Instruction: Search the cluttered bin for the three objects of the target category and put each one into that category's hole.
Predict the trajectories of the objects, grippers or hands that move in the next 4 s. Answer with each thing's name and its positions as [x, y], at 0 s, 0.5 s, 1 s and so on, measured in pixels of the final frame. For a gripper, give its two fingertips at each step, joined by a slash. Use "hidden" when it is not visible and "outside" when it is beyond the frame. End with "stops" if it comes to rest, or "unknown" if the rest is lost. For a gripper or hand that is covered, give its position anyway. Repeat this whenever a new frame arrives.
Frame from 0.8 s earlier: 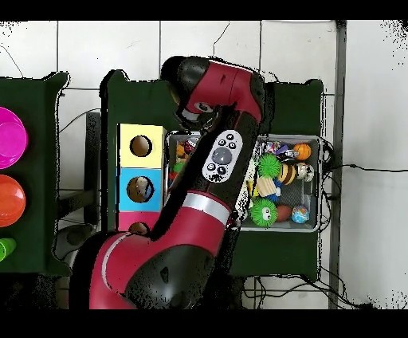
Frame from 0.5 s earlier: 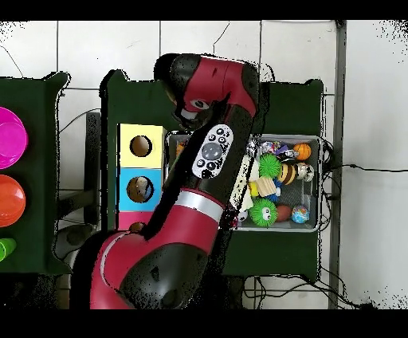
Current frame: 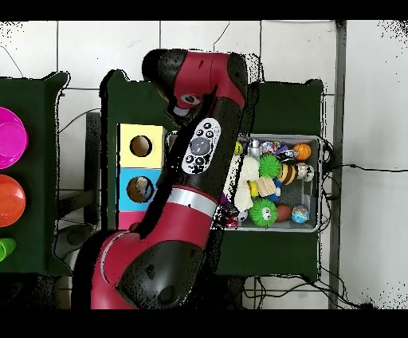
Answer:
gripper: [211, 134]/[211, 134] [206, 136]/[206, 136] [201, 138]/[204, 138] [196, 138]/[207, 140] [192, 143]/[204, 145] [191, 153]/[202, 155] stops

